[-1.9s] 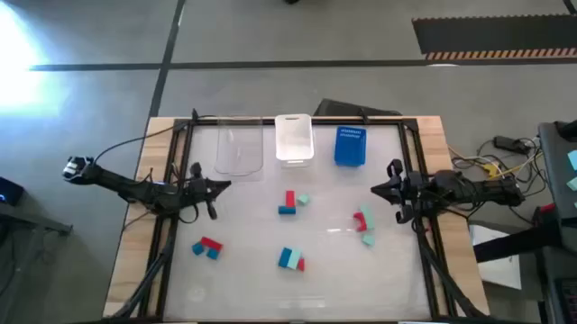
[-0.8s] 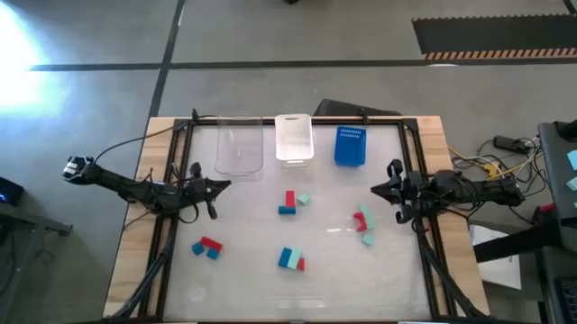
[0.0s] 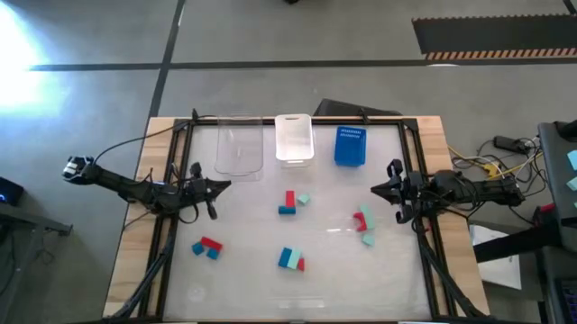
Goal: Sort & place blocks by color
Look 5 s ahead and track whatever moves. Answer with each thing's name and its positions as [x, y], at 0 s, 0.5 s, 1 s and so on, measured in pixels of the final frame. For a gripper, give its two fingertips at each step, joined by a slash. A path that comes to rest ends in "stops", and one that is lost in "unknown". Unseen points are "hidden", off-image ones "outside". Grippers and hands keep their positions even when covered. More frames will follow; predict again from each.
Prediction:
robot's left gripper: [231, 184]/[231, 184] [231, 184]/[231, 184] [231, 179]/[231, 179] [226, 172]/[226, 172] [235, 170]/[235, 170] [269, 194]/[269, 194] [278, 214]/[278, 214] [283, 208]/[285, 221] [284, 204]/[286, 217] stops

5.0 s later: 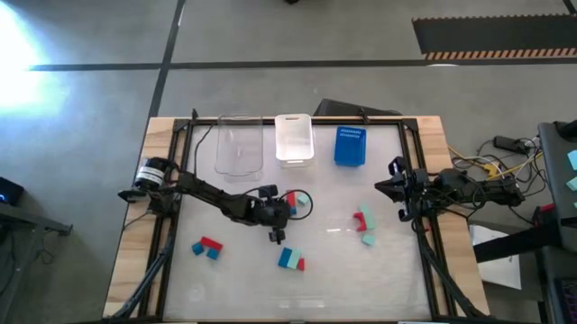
blue cylinder block: [288, 211] [288, 208] [261, 157] [245, 127] hidden hidden [239, 140] [236, 138] stops
robot's left gripper: [285, 207]/[286, 214] [284, 206]/[285, 212] [264, 159]/[268, 167] [235, 126]/[240, 130] [236, 135]/[241, 140] [238, 133]/[245, 140] [261, 151]/[266, 162] [258, 157]/[262, 169] [254, 153]/[259, 166] stops
robot's right gripper: [370, 189]/[370, 188] [370, 189]/[370, 188] [370, 188]/[370, 188] [370, 188]/[370, 188] [370, 188]/[370, 188] [370, 188]/[370, 188] [373, 183]/[373, 183] [353, 176]/[353, 175] [332, 180]/[332, 180] [319, 195]/[319, 195] [311, 196]/[310, 193]

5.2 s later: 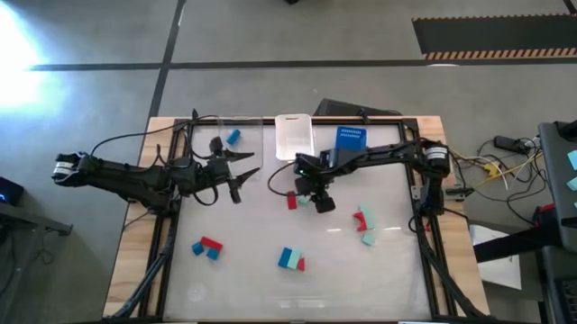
mint green block: [303, 199] hidden hidden hidden hidden hidden hidden hidden hidden [349, 147] [349, 147]
robot's left gripper: [254, 154]/[259, 166] [254, 154]/[259, 166] [254, 154]/[259, 166] [254, 154]/[259, 166] [254, 154]/[259, 166] [254, 154]/[259, 166] [254, 154]/[259, 166] [256, 159]/[261, 170] [252, 198]/[258, 207] [205, 235]/[208, 246] [205, 234]/[202, 245]
robot's right gripper: [309, 200]/[306, 191] [307, 204]/[299, 193] [306, 207]/[300, 198] [304, 207]/[301, 202] [315, 186]/[314, 180] [345, 146]/[347, 140] [346, 148]/[350, 140] [343, 150]/[348, 142] [332, 176]/[335, 167] [329, 187]/[330, 176] [328, 186]/[329, 175]

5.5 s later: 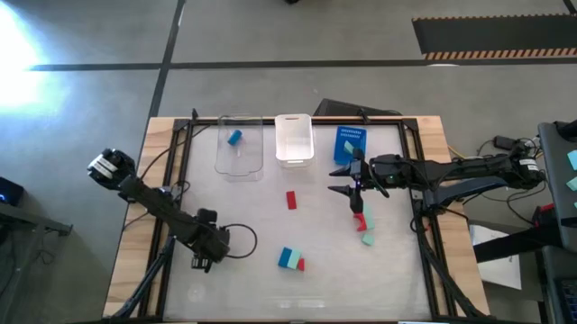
red rectangular block: hidden hidden [256, 211] [268, 205] [275, 217] [275, 220] [274, 219] [276, 215] [277, 213] [279, 204] [286, 171]
robot's left gripper: [211, 238]/[210, 249] [212, 236]/[211, 241] [247, 209]/[249, 214] [270, 202]/[272, 209] [277, 214]/[279, 220] [278, 216]/[279, 223] [278, 214]/[279, 221] [278, 211]/[280, 218] [278, 211]/[280, 219] [274, 203]/[280, 217] [259, 188]/[266, 202]
robot's right gripper: [328, 186]/[329, 175] [328, 187]/[329, 175] [324, 189]/[324, 177] [305, 203]/[304, 191] [290, 213]/[287, 201] [279, 222]/[275, 206] [278, 221]/[273, 207] [273, 221]/[269, 207] [270, 217]/[269, 212] [275, 213]/[274, 207] [287, 175]/[287, 169]

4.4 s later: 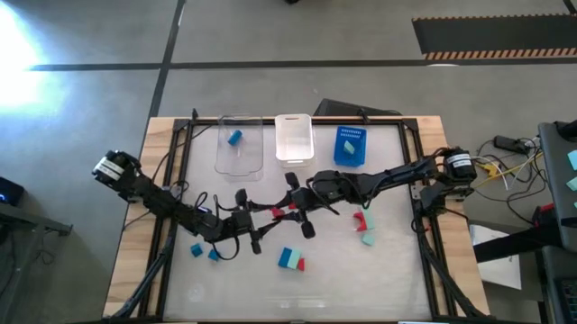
red rectangular block: [278, 212] [284, 180] [288, 132] [292, 130] hidden [295, 140] stops
robot's left gripper: [276, 206]/[281, 219] [264, 192]/[270, 206] [247, 176]/[254, 190] [234, 164]/[243, 177] [234, 164]/[243, 176] [252, 186]/[259, 198] [269, 212]/[273, 224] [272, 223]/[277, 236] [270, 239]/[275, 251] [224, 251]/[233, 259] [211, 252]/[222, 259]
robot's right gripper: [273, 217]/[272, 211] [284, 186]/[283, 180] [285, 131]/[287, 126] [288, 132]/[291, 128] [287, 131]/[294, 123] [296, 183]/[300, 173] [317, 247]/[319, 234] [330, 255]/[331, 242] [337, 223]/[340, 211] [342, 204]/[347, 192] [342, 203]/[347, 190]

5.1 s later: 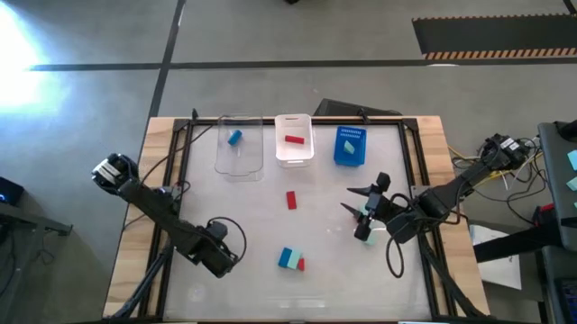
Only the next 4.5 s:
robot's left gripper: [210, 251]/[221, 258] [209, 251]/[220, 258] [210, 254]/[217, 258] [213, 257]/[219, 261] [226, 257]/[231, 261] [248, 227]/[252, 233] [248, 225]/[252, 230] [255, 211]/[259, 217] [248, 147]/[251, 153] [238, 138]/[242, 143]
robot's right gripper: [342, 203]/[347, 190] [342, 203]/[347, 190] [342, 203]/[347, 190] [342, 203]/[347, 190] [337, 207]/[341, 194] [326, 205]/[329, 192] [329, 202]/[331, 190] stops

